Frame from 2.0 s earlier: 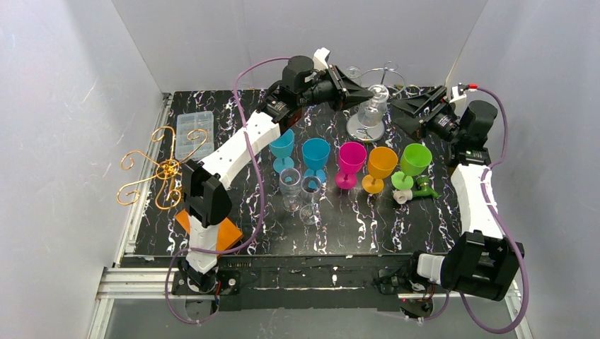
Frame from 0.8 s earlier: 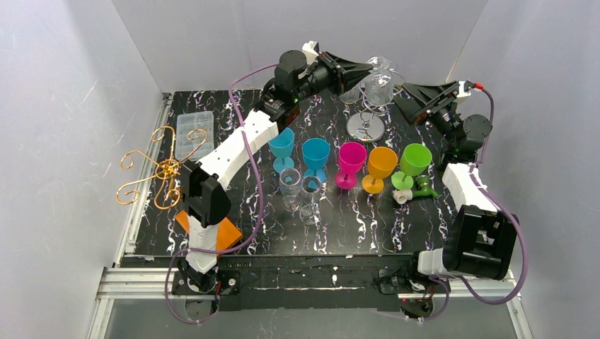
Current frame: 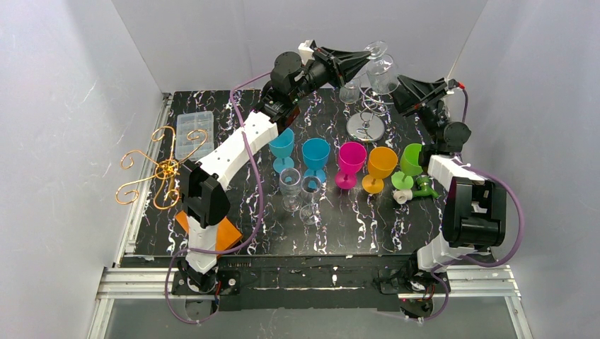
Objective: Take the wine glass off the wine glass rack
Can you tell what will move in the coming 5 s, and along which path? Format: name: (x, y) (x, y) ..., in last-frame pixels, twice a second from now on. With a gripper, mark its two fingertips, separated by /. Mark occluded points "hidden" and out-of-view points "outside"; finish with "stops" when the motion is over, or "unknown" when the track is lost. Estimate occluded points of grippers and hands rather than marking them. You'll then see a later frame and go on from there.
clear wine glass: (382, 69) (379, 65) (377, 61) (375, 59) (374, 57) (374, 58) (379, 60) (377, 67) (382, 81) (376, 110) (369, 144)
robot's left gripper: (372, 53)/(372, 53) (368, 50)/(368, 49) (360, 47)/(359, 47) (358, 46)/(358, 45) (358, 45)/(358, 45) (360, 49)/(357, 43) (365, 58)/(356, 38) (385, 107)/(383, 84) (383, 145)/(391, 131) (341, 163)/(358, 163) (304, 150)/(328, 157)
robot's right gripper: (401, 75)/(391, 81) (400, 66)/(392, 70) (400, 59)/(391, 63) (395, 60)/(387, 64) (392, 60)/(388, 62) (391, 60)/(390, 61) (391, 62)/(391, 62) (388, 67)/(388, 68) (393, 80)/(393, 80) (380, 116)/(380, 116) (361, 152)/(361, 152)

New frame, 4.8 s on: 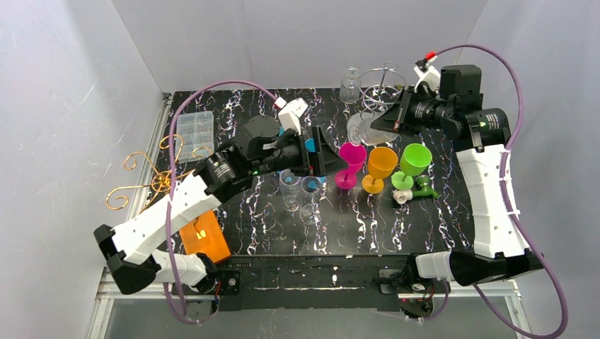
clear wine glass: (372, 129) (362, 176) (353, 200) (349, 198) stops
robot's left gripper: (329, 161)/(348, 164) (296, 146)/(322, 153) (271, 132)/(300, 135) (273, 120)/(301, 120) (278, 113)/(305, 114) (280, 113)/(306, 114) (279, 113)/(305, 114) (275, 112)/(302, 113) stops
robot's right gripper: (373, 125)/(373, 125) (355, 172)/(355, 172) (347, 196)/(347, 196) (343, 194)/(343, 194) (338, 196)/(341, 196) (329, 182)/(345, 180) (339, 99)/(369, 98) (338, 89)/(367, 84) (336, 73)/(363, 69) stops

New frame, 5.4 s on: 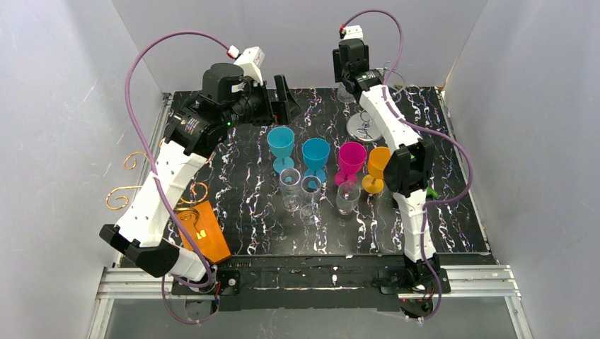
clear wine glass: (347, 85) (346, 85) (342, 84) (334, 85) (329, 78) (333, 71) (341, 73) (339, 74) (339, 72) (345, 76) (350, 79)
robot's left gripper: (276, 108)/(303, 109) (276, 108)/(303, 109) (276, 108)/(303, 109) (276, 108)/(303, 109) (277, 106)/(303, 103) (284, 96)/(302, 86) (300, 89)/(311, 79) (309, 87)/(318, 78) (325, 85)/(330, 78) (329, 77)/(331, 74) (335, 74)/(335, 73)
robot's right gripper: (343, 70)/(360, 68) (342, 70)/(359, 68) (340, 69)/(357, 66) (331, 69)/(349, 66) (327, 62)/(345, 61) (338, 47)/(355, 51) (349, 50)/(363, 58) (354, 50)/(363, 61) (353, 45)/(359, 56) (354, 45)/(357, 56) (354, 46)/(354, 58)

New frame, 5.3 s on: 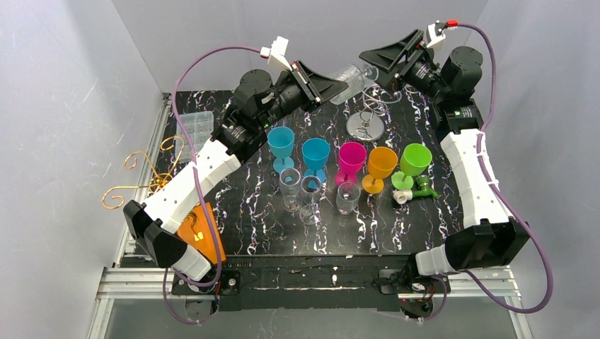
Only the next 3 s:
clear wine glass: (352, 81) (353, 114) (347, 169) (339, 216) (336, 233) stops
robot's left gripper: (347, 83)/(347, 83) (351, 114)/(352, 114) (350, 183)/(350, 183) (344, 231)/(345, 232) (347, 237)/(348, 238) (342, 225)/(357, 240) (328, 160)/(361, 177)
robot's right gripper: (361, 53)/(365, 70) (374, 77)/(392, 90) (387, 82)/(412, 94) (388, 89)/(414, 99) (395, 91)/(423, 102) (395, 92)/(423, 103) (397, 88)/(426, 98)

